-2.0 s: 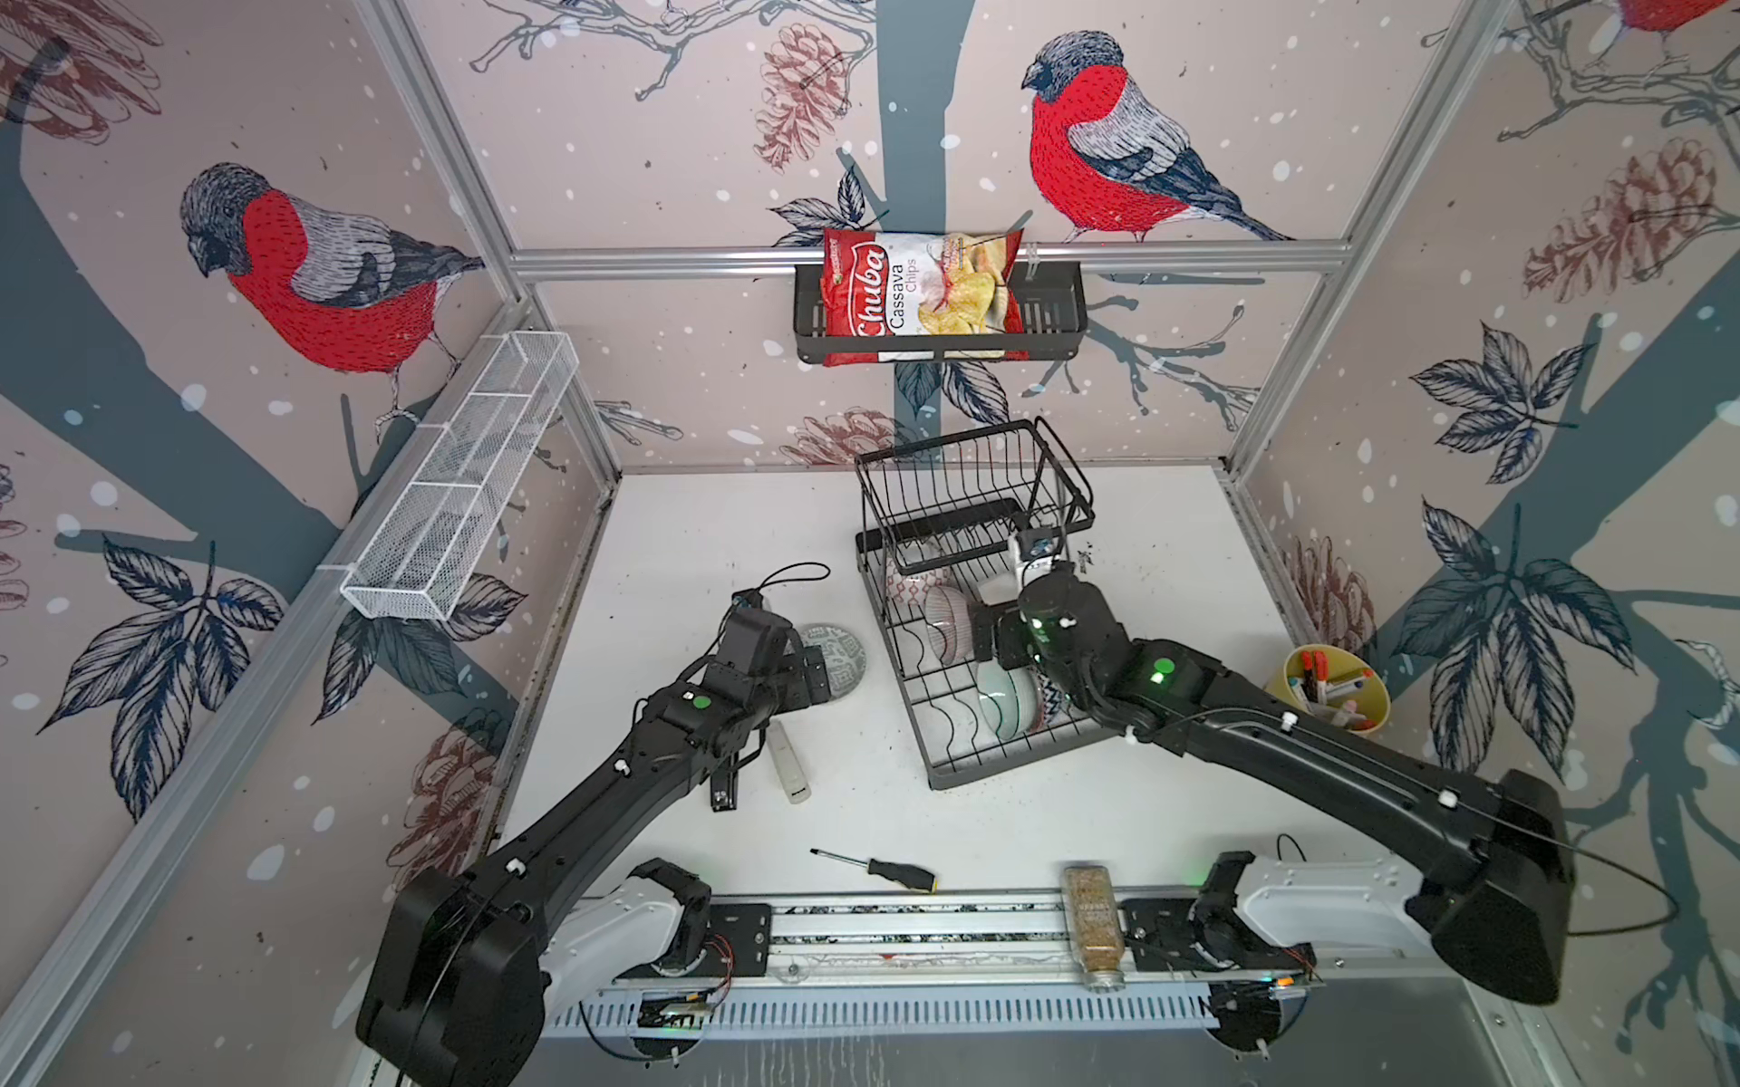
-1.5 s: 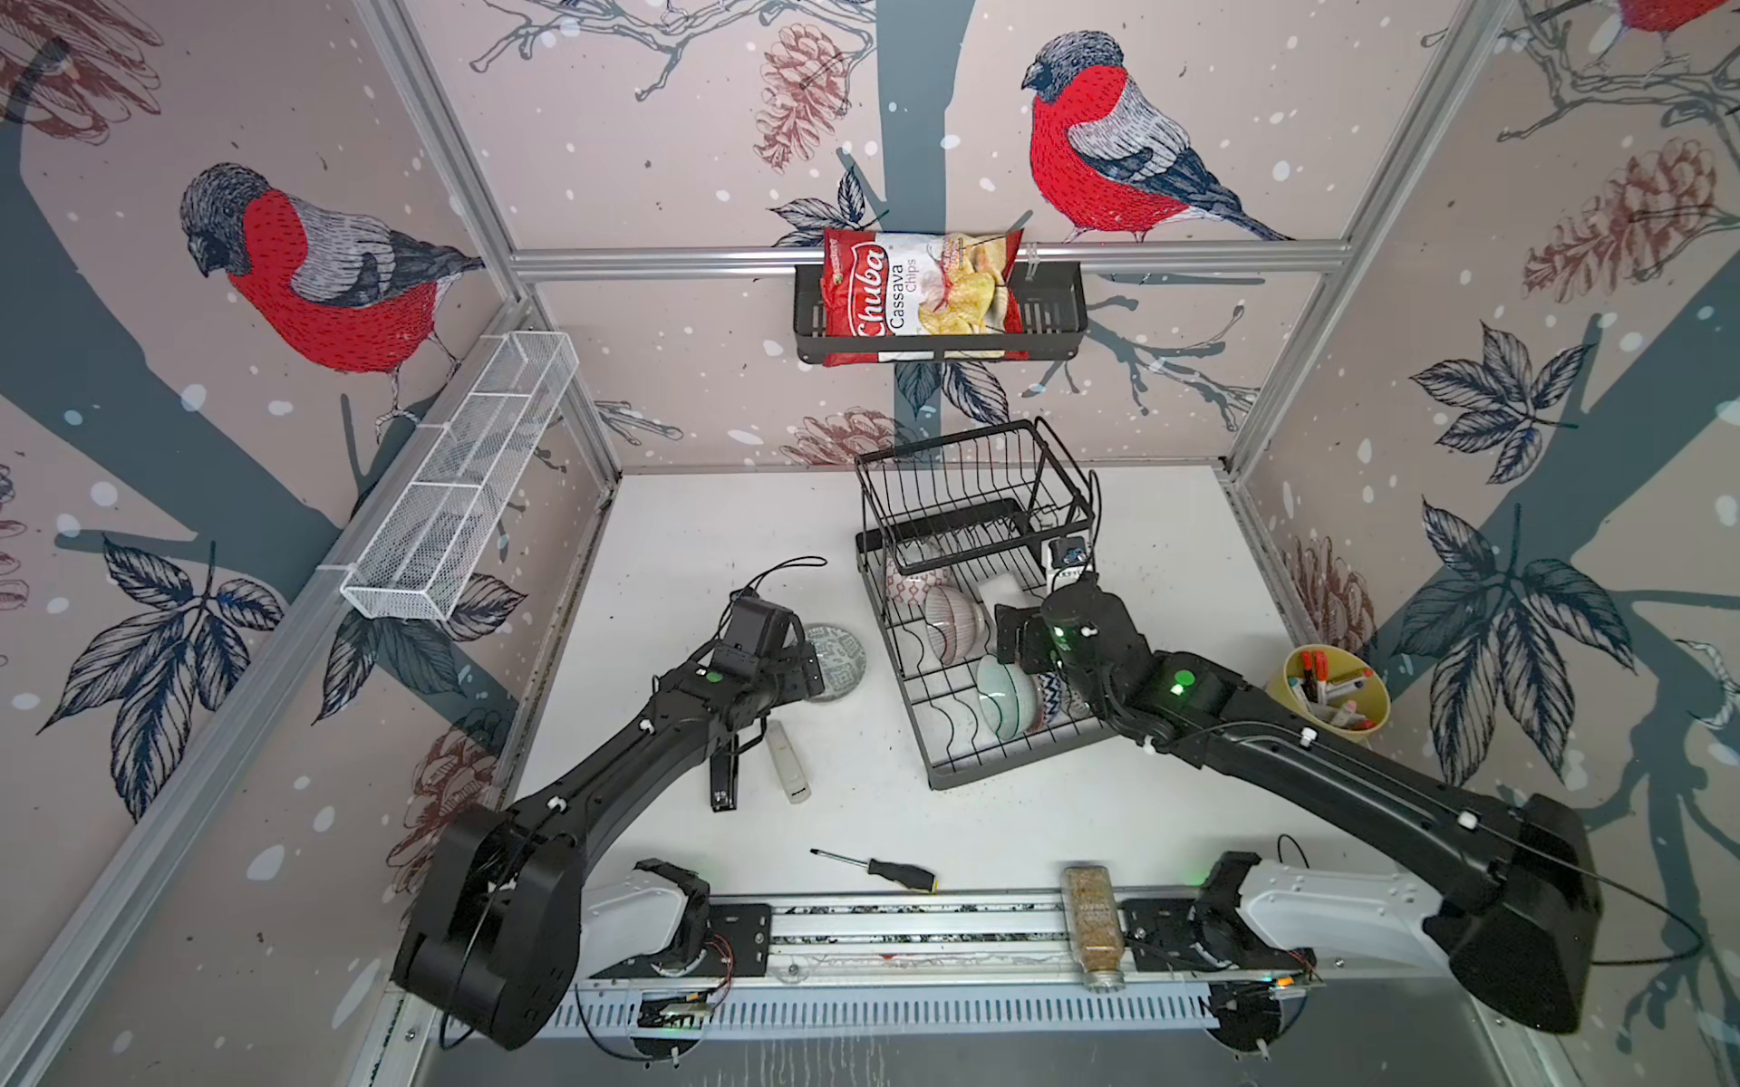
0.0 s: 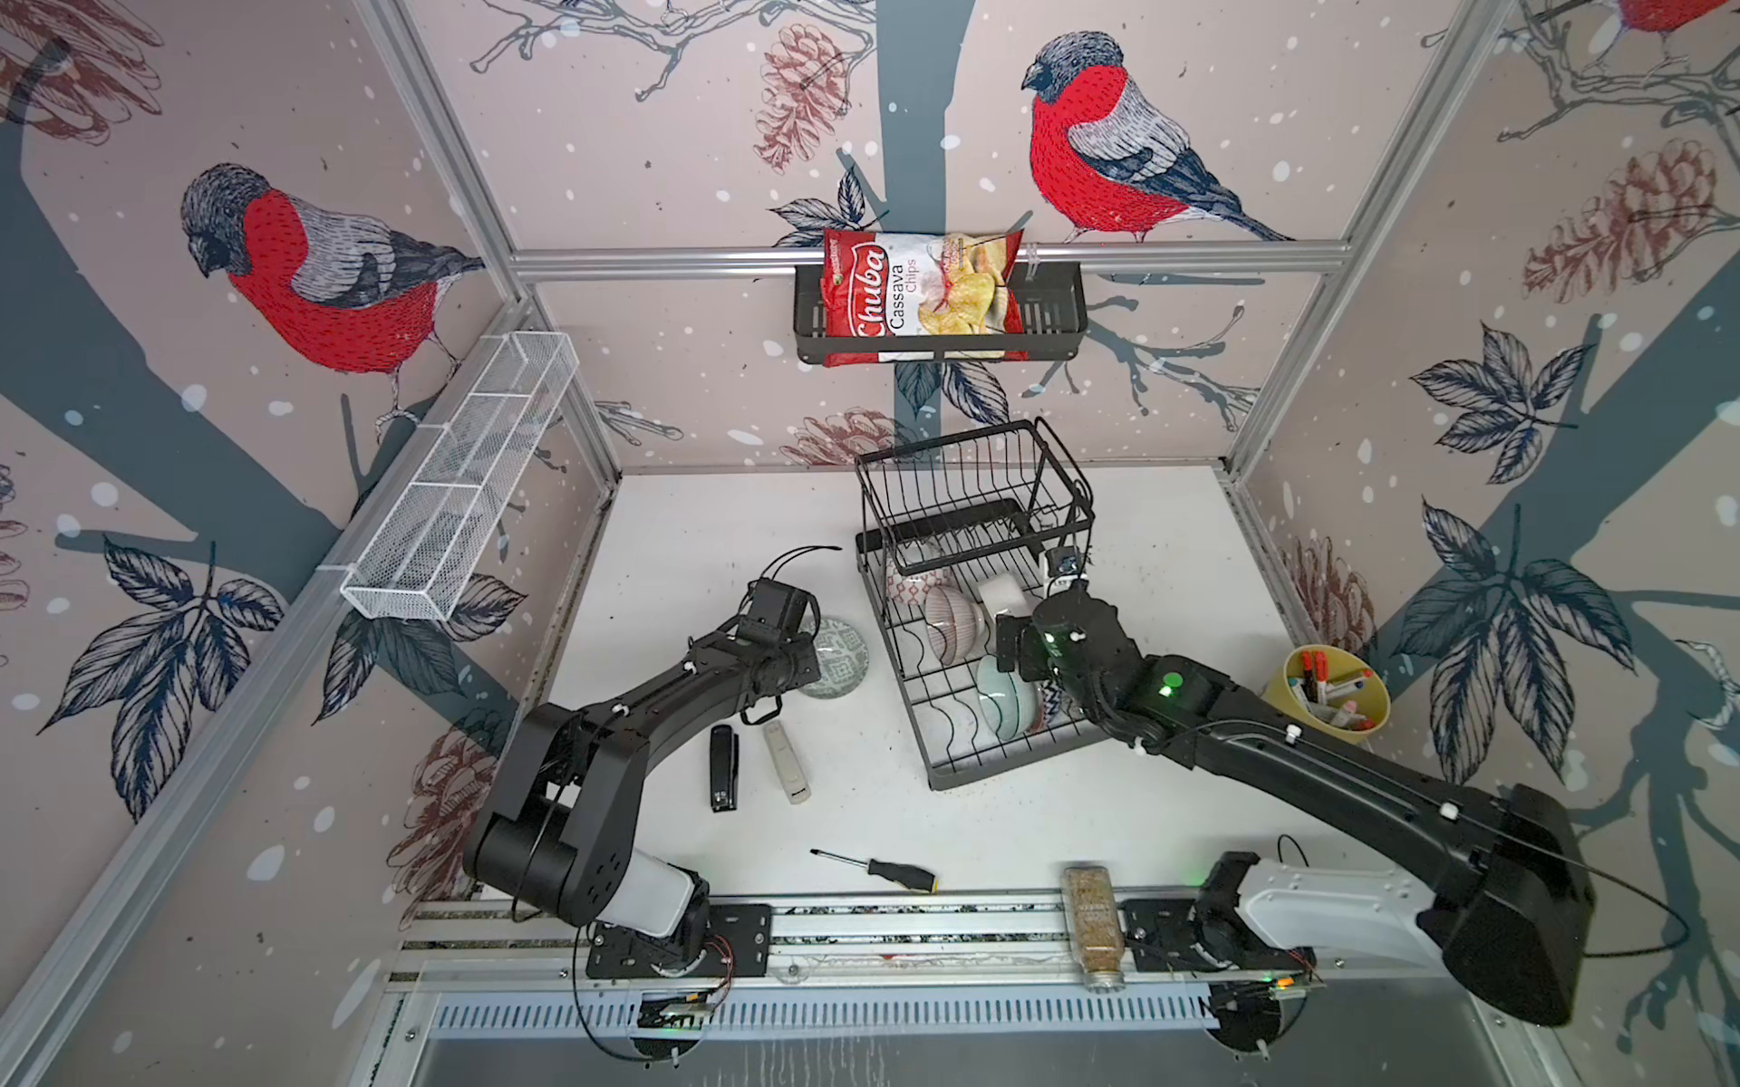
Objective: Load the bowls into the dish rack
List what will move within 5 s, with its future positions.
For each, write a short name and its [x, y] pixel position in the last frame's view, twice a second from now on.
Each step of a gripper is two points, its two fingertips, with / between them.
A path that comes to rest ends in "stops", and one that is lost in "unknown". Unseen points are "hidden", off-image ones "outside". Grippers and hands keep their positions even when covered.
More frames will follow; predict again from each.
pale green patterned bowl: [829, 655] [824, 644] [842, 668] [859, 688] [879, 685] [895, 682] [904, 679] [909, 678] [919, 677] [938, 679] [962, 682]
robot's left gripper: [791, 664]/[795, 663] [784, 652]/[788, 651] [791, 666]/[795, 665] [822, 686]/[827, 686] [845, 679]/[850, 679] [867, 674]/[871, 674] [869, 673]/[874, 673] [869, 673]/[876, 673] [850, 667]/[901, 667] [818, 663]/[882, 660] [796, 664]/[859, 655]
robot's right gripper: [998, 619]/[1071, 610] [987, 620]/[1059, 610] [968, 629]/[1039, 615] [913, 649]/[981, 624] [901, 662]/[959, 639] [921, 660]/[954, 648] [933, 656]/[945, 652] [934, 658]/[939, 656] [946, 658]/[951, 656] [969, 653]/[974, 651] [985, 664]/[990, 661]

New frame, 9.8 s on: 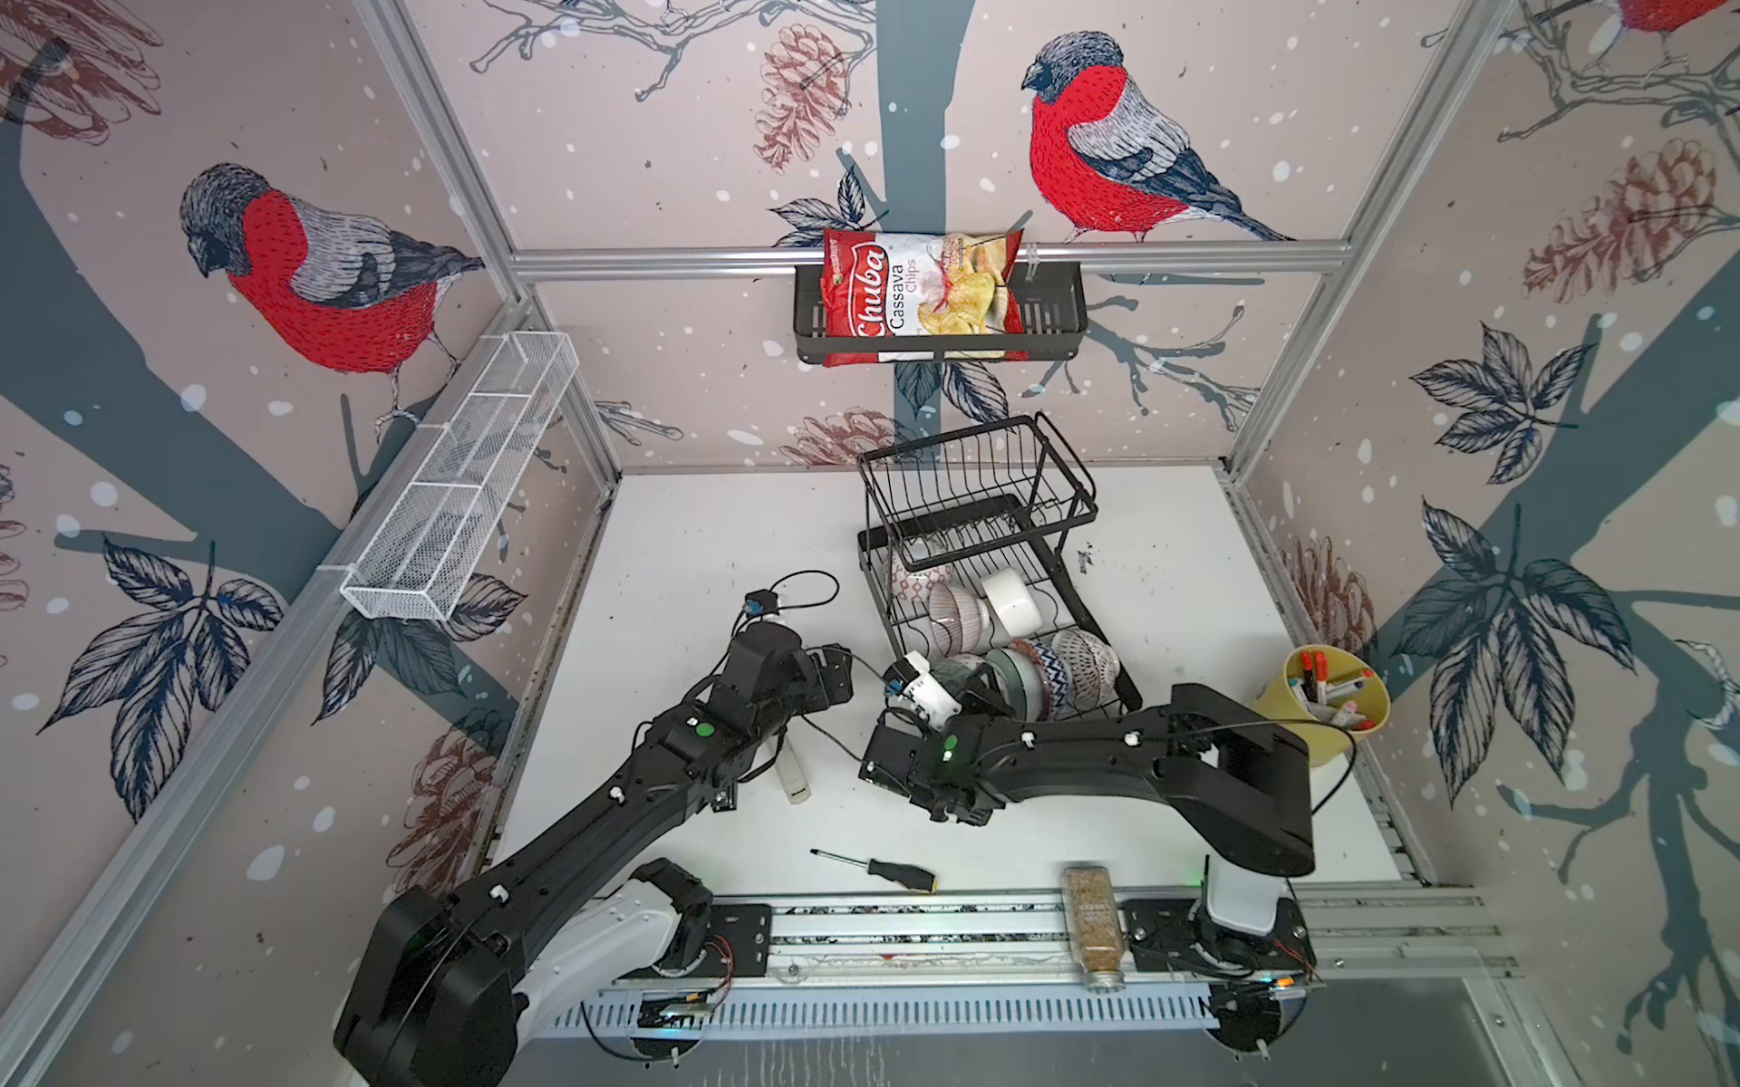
robot's left gripper: [787, 667]/[848, 655] [786, 668]/[848, 656] [786, 668]/[847, 656] [784, 672]/[845, 661] [783, 674]/[844, 662] [782, 674]/[843, 662] [780, 672]/[841, 660] [775, 667]/[837, 654] [761, 659]/[824, 644] [693, 666]/[756, 640] [641, 689]/[700, 651]
robot's right gripper: [985, 670]/[987, 667] [987, 663]/[989, 661] [976, 675]/[978, 672] [978, 678]/[980, 675] [968, 691]/[981, 676] [957, 706]/[991, 672] [944, 710]/[994, 666] [939, 691]/[997, 650] [984, 631]/[1058, 609] [1084, 610]/[1163, 614] [1149, 602]/[1222, 622]

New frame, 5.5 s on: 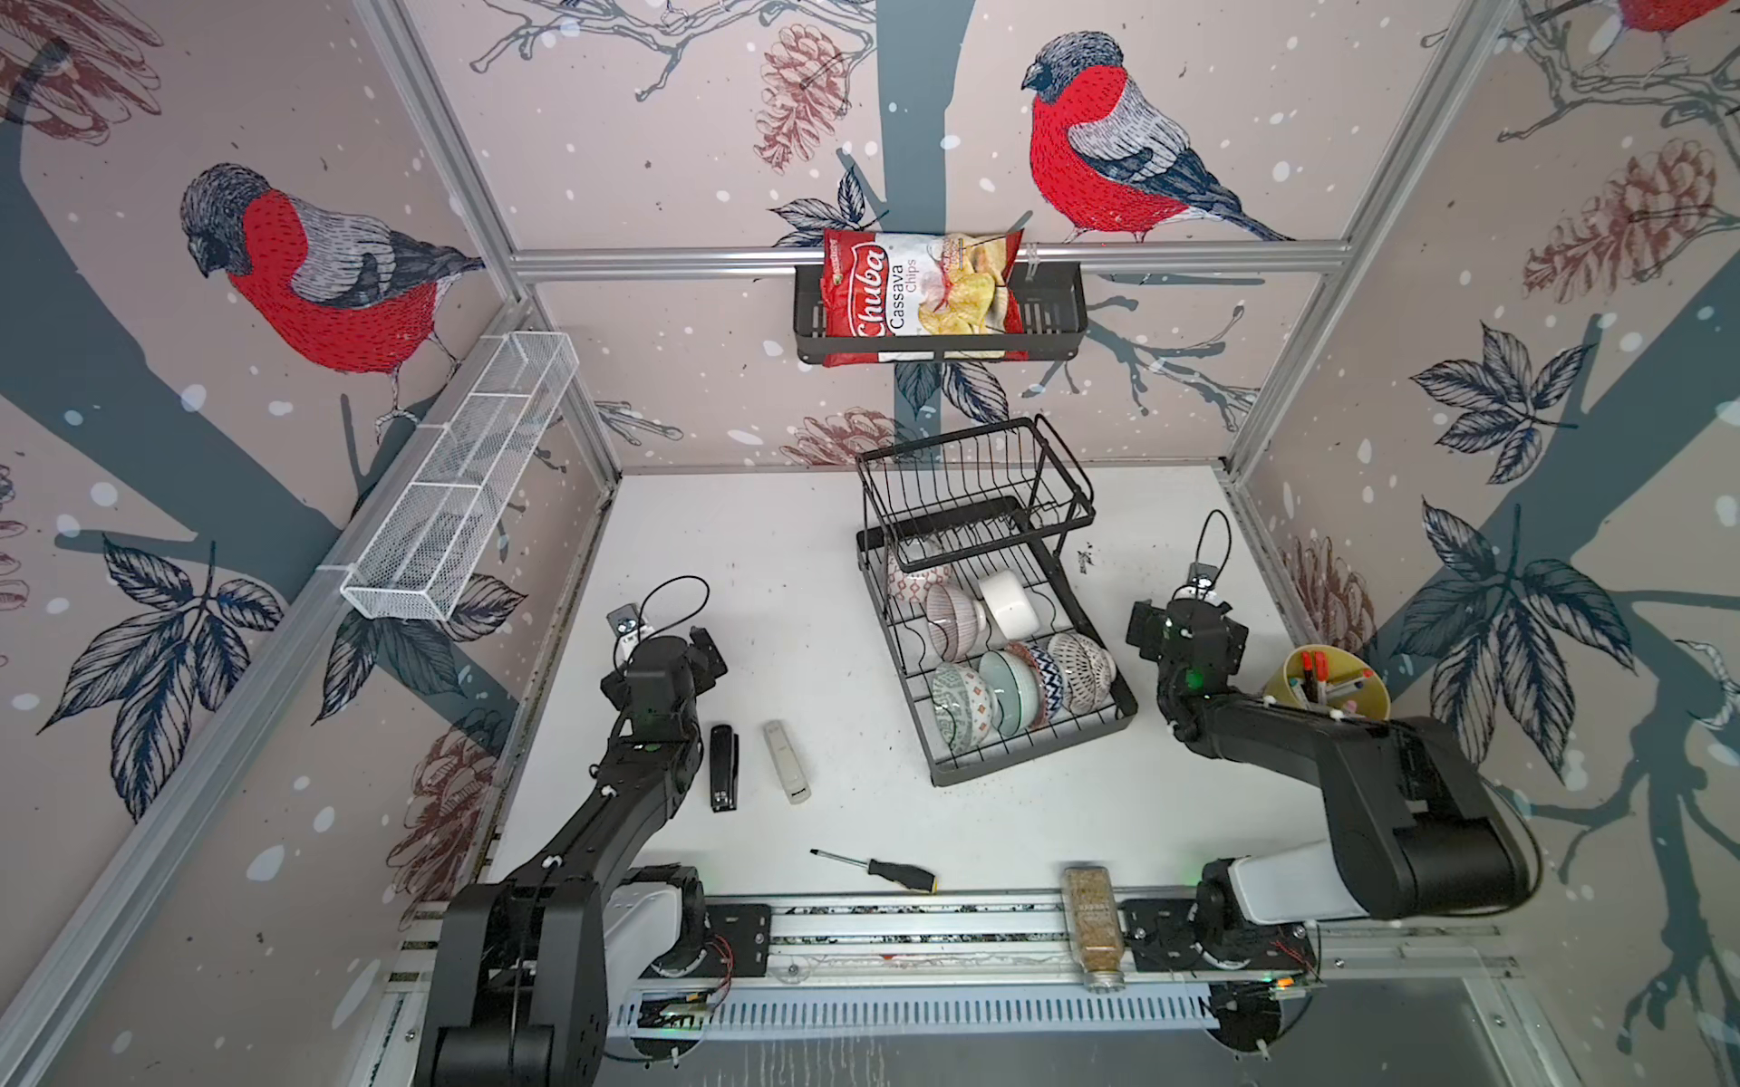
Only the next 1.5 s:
robot's left gripper: [631, 662]/[694, 632] [635, 655]/[698, 629] [638, 634]/[703, 613] [655, 621]/[722, 608]

